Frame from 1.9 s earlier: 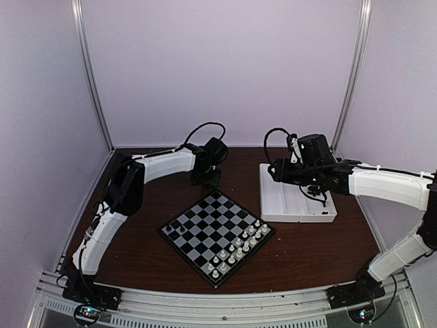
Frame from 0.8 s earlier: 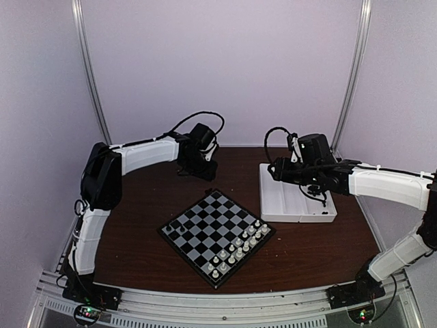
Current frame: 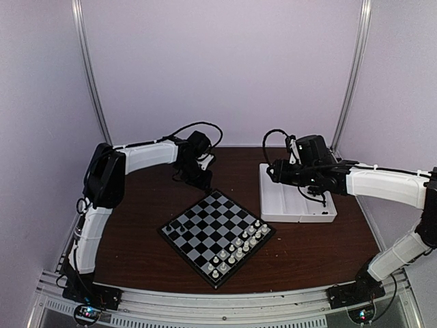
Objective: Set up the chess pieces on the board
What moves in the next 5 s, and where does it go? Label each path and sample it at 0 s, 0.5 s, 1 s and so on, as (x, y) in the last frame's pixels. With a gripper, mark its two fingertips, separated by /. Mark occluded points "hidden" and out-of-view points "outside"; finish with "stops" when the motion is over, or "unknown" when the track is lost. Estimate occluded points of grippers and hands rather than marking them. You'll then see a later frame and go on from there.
black chess bishop: (208, 191) (208, 191) (208, 191) (211, 182) (217, 177) (228, 180) (231, 180) (232, 180) (231, 186) (226, 206) (221, 226)
left gripper: (206, 192)/(211, 190) (206, 192)/(211, 190) (206, 192)/(210, 191) (208, 184)/(211, 181) (214, 180)/(216, 178) (225, 183)/(226, 180) (229, 183)/(230, 180) (231, 182)/(232, 180) (223, 182)/(226, 179) (194, 183)/(198, 178) (167, 184)/(171, 179)
right gripper: (270, 176)/(267, 169) (270, 176)/(267, 169) (270, 176)/(267, 169) (266, 175)/(262, 169) (255, 175)/(251, 170) (239, 177)/(236, 173) (235, 179)/(234, 174) (234, 179)/(232, 175) (232, 185)/(230, 182) (227, 205)/(225, 202) (222, 226)/(219, 224)

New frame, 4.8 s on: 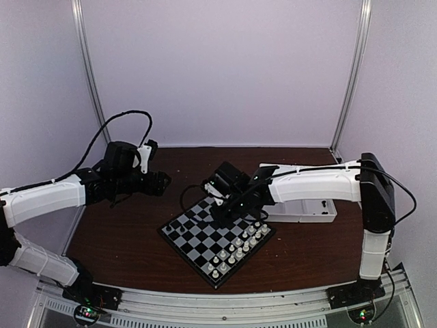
black chess bishop: (221, 225) (222, 228) (223, 230) (223, 230) (223, 230) (223, 230) (223, 230) (223, 230) (228, 230) (235, 230) (237, 228)
left gripper: (167, 184)/(171, 178) (167, 185)/(170, 179) (169, 189)/(173, 183) (190, 217)/(197, 208) (210, 229)/(217, 222) (219, 233)/(226, 229) (219, 232)/(225, 228) (219, 231)/(225, 228) (219, 230)/(226, 227) (221, 229)/(229, 225) (228, 229)/(236, 224)
right gripper: (222, 225)/(219, 223) (223, 228)/(220, 226) (229, 227)/(225, 224) (265, 199)/(260, 192) (286, 197)/(283, 190) (293, 194)/(291, 187) stops

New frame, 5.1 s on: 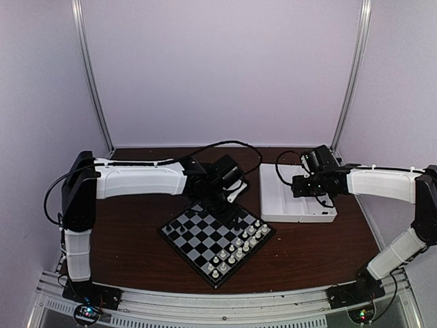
black chess bishop: (237, 228) (237, 228) (237, 228) (237, 228) (235, 226) (231, 223) (205, 209) (183, 212) (176, 221) stops
left gripper: (229, 229)/(237, 223) (233, 230)/(240, 225) (234, 229)/(239, 226) (234, 229)/(238, 226) (233, 228)/(237, 225) (229, 225)/(233, 222) (203, 211)/(207, 208) (181, 214)/(185, 211) (174, 222)/(178, 220) stops

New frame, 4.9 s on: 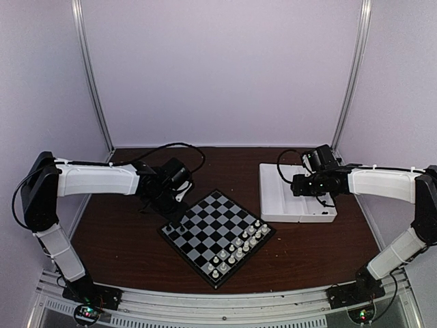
black chess bishop: (175, 223) (182, 218) stops
left gripper: (173, 223)/(178, 221) (180, 219)/(184, 217) (181, 219)/(185, 217) (180, 220)/(186, 217) (181, 215)/(189, 211) (185, 205)/(192, 200) (187, 192)/(194, 185) (182, 187)/(190, 178) (179, 184)/(188, 174) stops
right gripper: (294, 195)/(291, 188) (294, 195)/(291, 188) (294, 195)/(291, 188) (294, 195)/(291, 188) (296, 196)/(293, 188) (299, 197)/(296, 190) (313, 201)/(310, 194) (318, 204)/(315, 198) (320, 206)/(318, 200) stops

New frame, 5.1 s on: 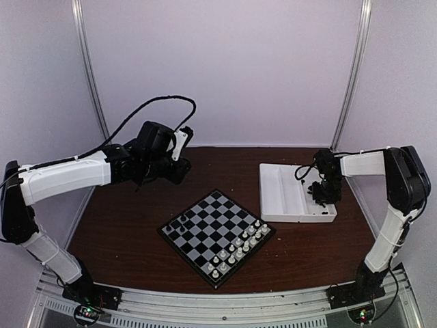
right gripper: (324, 204)/(318, 200) (324, 206)/(318, 202) (323, 206)/(317, 203) (322, 206)/(316, 203) (320, 206)/(314, 204) (321, 209)/(316, 206) (321, 207)/(317, 205) (322, 203)/(318, 201) (322, 195)/(317, 193) (323, 191)/(316, 188) (325, 192)/(318, 190)

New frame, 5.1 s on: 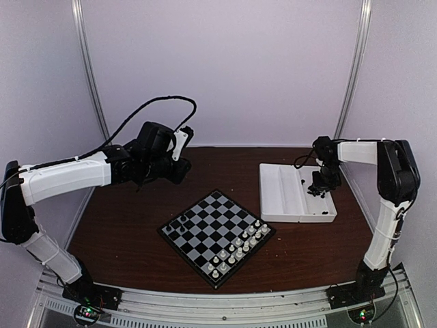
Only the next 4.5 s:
black chess pawn: (322, 195) (322, 195) (322, 195) (323, 186) (287, 191) (250, 198) (233, 210) (224, 219) stops
left gripper: (178, 184)/(187, 174) (178, 184)/(187, 174) (178, 183)/(187, 174) (178, 183)/(187, 174) (173, 185)/(181, 175) (168, 187)/(176, 176) (165, 188)/(174, 176) (164, 189)/(172, 176) (163, 188)/(172, 175) (168, 192)/(176, 180)
right gripper: (325, 193)/(318, 190) (324, 195)/(319, 192) (324, 194)/(320, 192) (324, 185)/(321, 184) (288, 191)/(285, 189) (252, 198)/(248, 196) (235, 211)/(231, 208) (225, 219)/(222, 217) (227, 219)/(221, 215) (242, 201)/(236, 196)

